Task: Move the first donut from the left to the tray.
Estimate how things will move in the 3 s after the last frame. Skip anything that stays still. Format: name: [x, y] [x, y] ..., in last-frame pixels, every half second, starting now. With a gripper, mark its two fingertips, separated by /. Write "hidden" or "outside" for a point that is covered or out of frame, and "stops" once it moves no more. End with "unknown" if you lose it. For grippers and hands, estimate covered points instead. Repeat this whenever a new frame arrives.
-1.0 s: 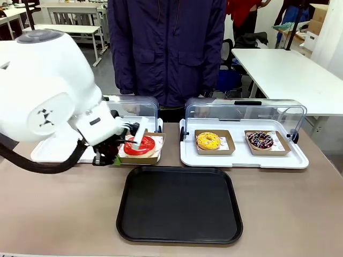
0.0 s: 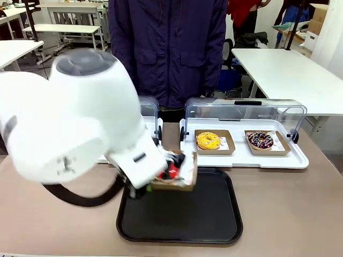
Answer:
red glazed donut in paper box: [173, 170] [177, 186] [178, 198] [178, 201] stops
robot's left gripper: [148, 186]/[148, 185] [162, 213]/[163, 213] [162, 216]/[162, 216] [160, 228]/[162, 217] [160, 232]/[161, 214] [155, 212]/[158, 180] [155, 208]/[158, 175]

